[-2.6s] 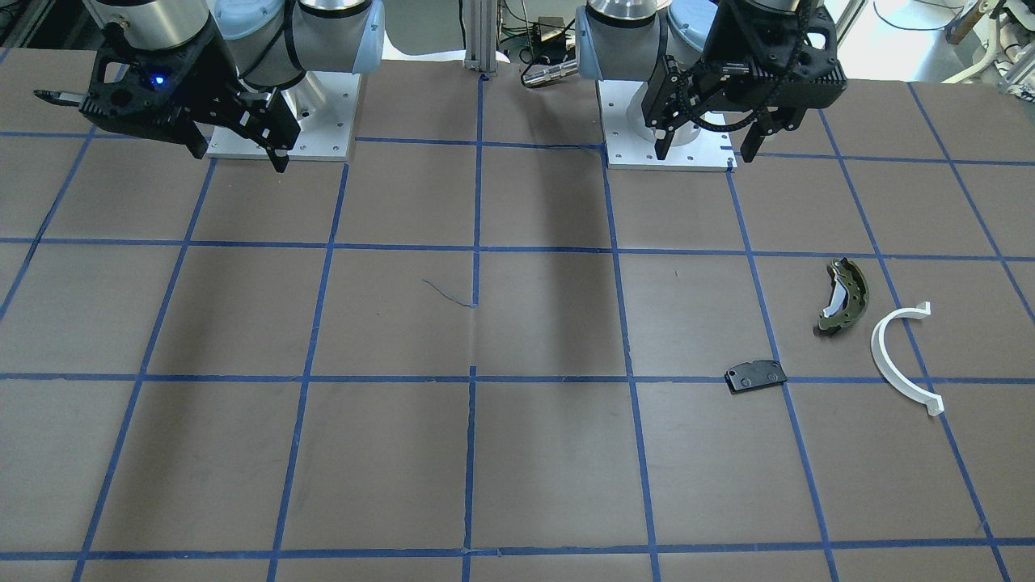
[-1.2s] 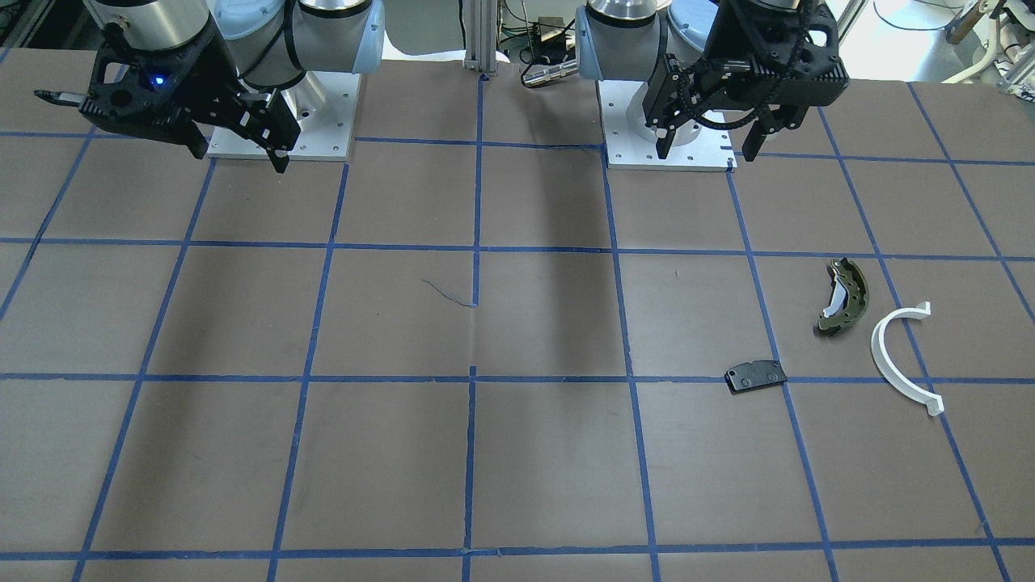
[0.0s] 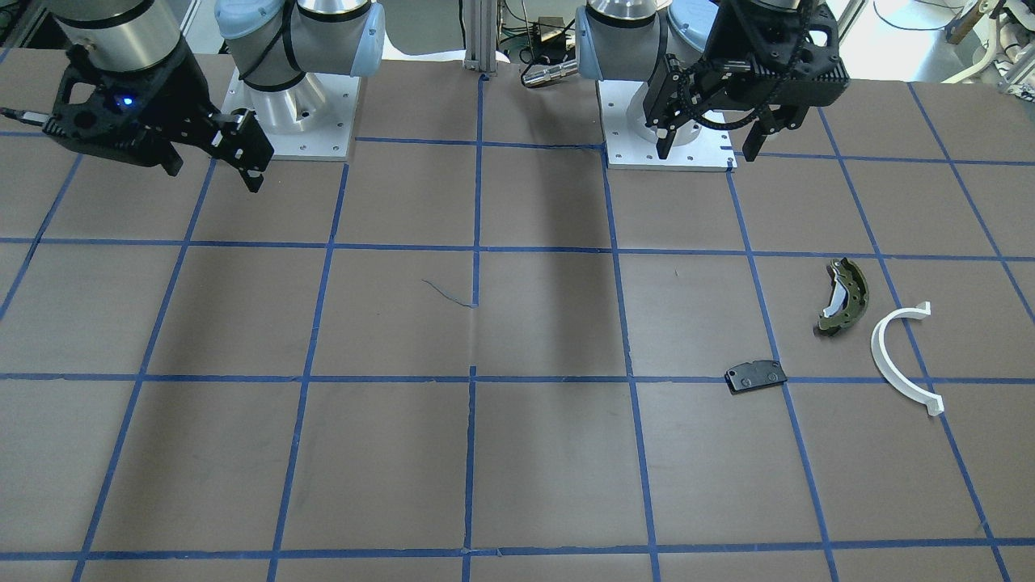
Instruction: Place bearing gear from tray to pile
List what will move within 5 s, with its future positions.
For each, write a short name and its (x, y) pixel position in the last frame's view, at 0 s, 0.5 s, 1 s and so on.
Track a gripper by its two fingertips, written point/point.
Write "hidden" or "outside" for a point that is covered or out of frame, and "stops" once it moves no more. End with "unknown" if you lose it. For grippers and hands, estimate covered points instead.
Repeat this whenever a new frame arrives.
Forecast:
robot's right gripper: (245, 193)/(172, 177) (147, 206)/(72, 192) (58, 222)/outside outside outside outside outside outside outside outside outside

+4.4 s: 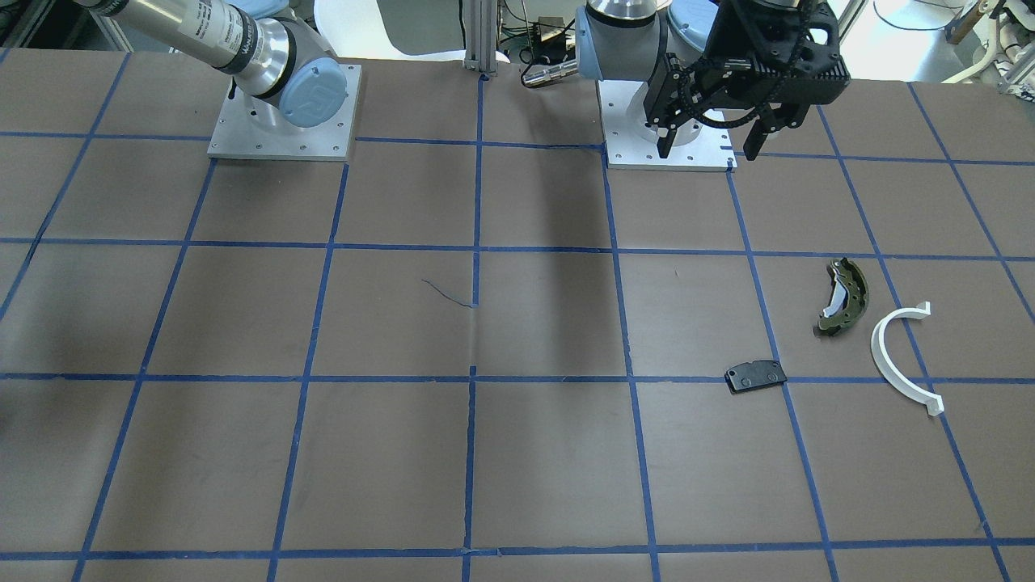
robot's right gripper: outside outside outside outside outside outside outside (67, 324)/(50, 327) (264, 319)/(247, 318) (417, 334)/(403, 332) (499, 326)/(486, 323)

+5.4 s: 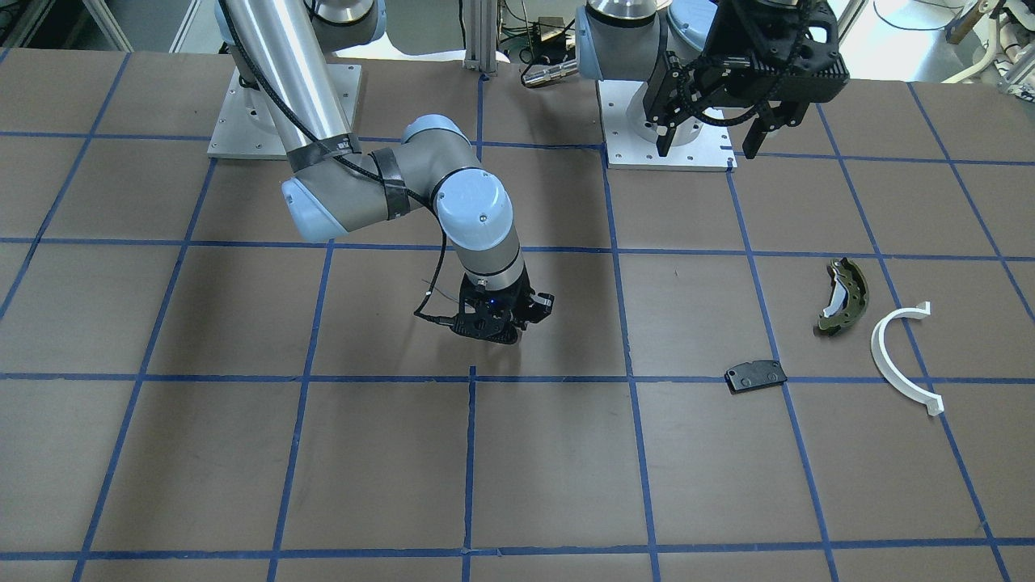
robot's left gripper: (742, 157)/(664, 155) (742, 156)/(664, 153) (721, 194)/(647, 192) (646, 259)/(583, 260) (573, 299)/(515, 303) (542, 318)/(488, 322) (537, 333)/(484, 337) (532, 339)/(490, 342) (523, 344)/(505, 346) (578, 355)/(559, 355) (671, 322)/(652, 321)
robot's right gripper: (520, 323)/(507, 321) (531, 332)/(492, 325) (463, 332)/(407, 323) (296, 326)/(235, 320) (154, 315)/(90, 313) (28, 281)/outside outside outside outside outside outside

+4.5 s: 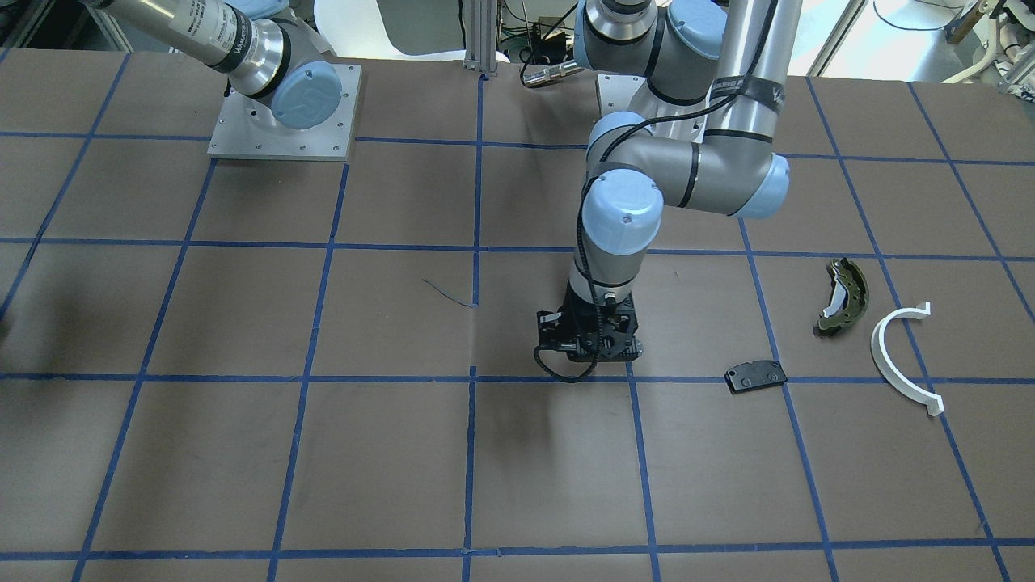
robot's left gripper: (585, 353)/(567, 353) (678, 319)/(660, 318) (763, 298)/(744, 295) (782, 310)/(764, 307) (786, 313)/(766, 310) (804, 314)/(750, 306) (768, 312)/(709, 307) (732, 251)/(662, 251) (715, 196)/(637, 193) (716, 209)/(636, 204) (720, 207)/(639, 203)
robot's right gripper: outside outside outside outside outside outside outside (52, 370)/(41, 371) (238, 378)/(229, 379) (418, 360)/(409, 360) (502, 334)/(494, 334)

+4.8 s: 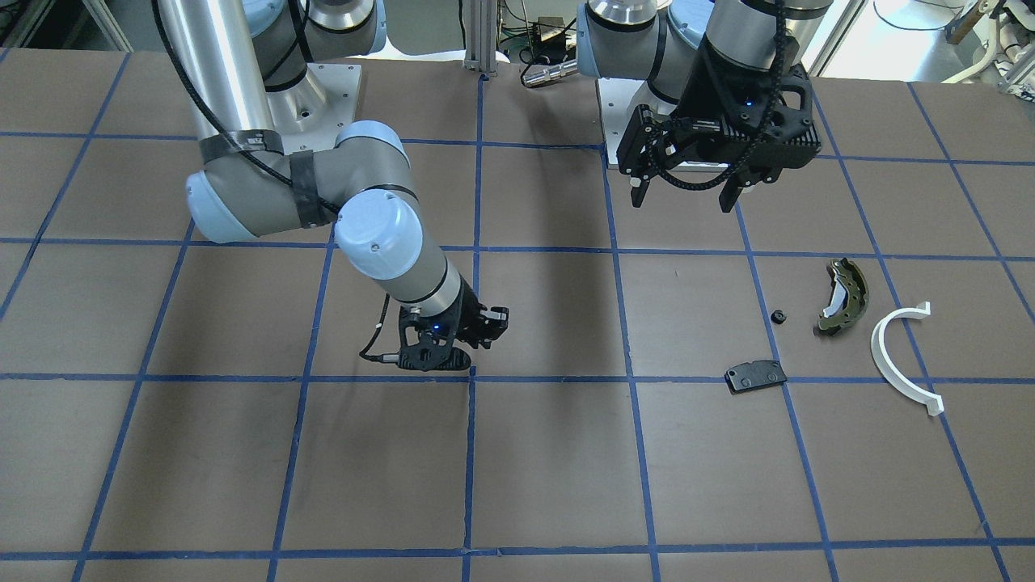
robot's left gripper: (718, 208)/(638, 204) (720, 206)/(639, 201) (715, 206)/(637, 202) (680, 261)/(611, 260) (607, 309)/(546, 312) (540, 323)/(484, 329) (530, 336)/(477, 340) (530, 335)/(480, 338) (515, 336)/(498, 337) (541, 336)/(527, 337) (672, 319)/(657, 320)
robot's right gripper: (484, 341)/(476, 341) (517, 325)/(509, 325) (525, 344)/(501, 345) (462, 378)/(420, 375) (312, 355)/(263, 350) (256, 255)/(185, 246) (246, 222)/(169, 212) (276, 212)/(199, 206) (294, 207)/(219, 204) stops

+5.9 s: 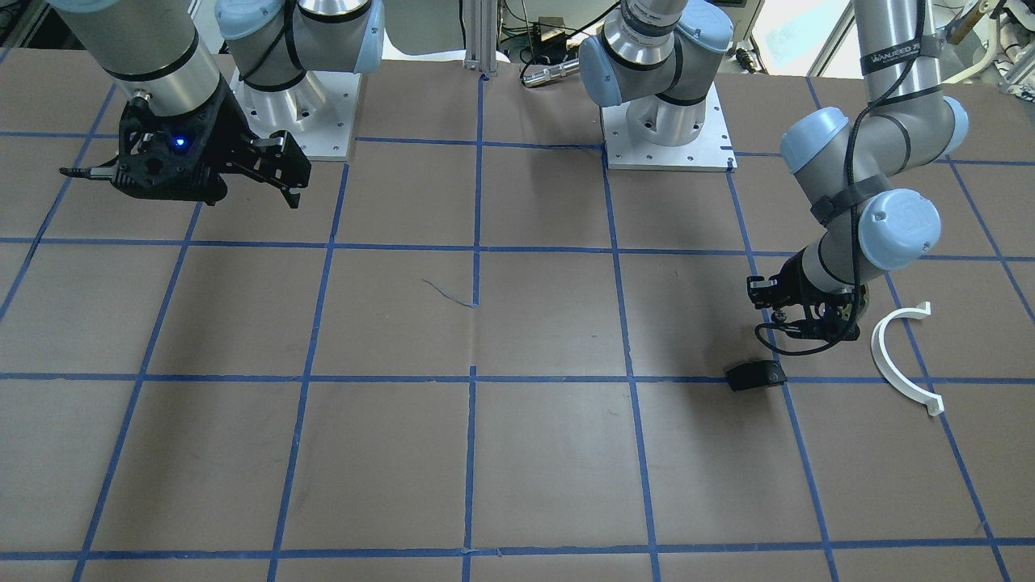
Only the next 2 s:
robot's left gripper: (769, 303)/(756, 302) (794, 307)/(751, 306) (795, 290)/(734, 293) (755, 229)/(680, 231) (742, 196)/(663, 196)

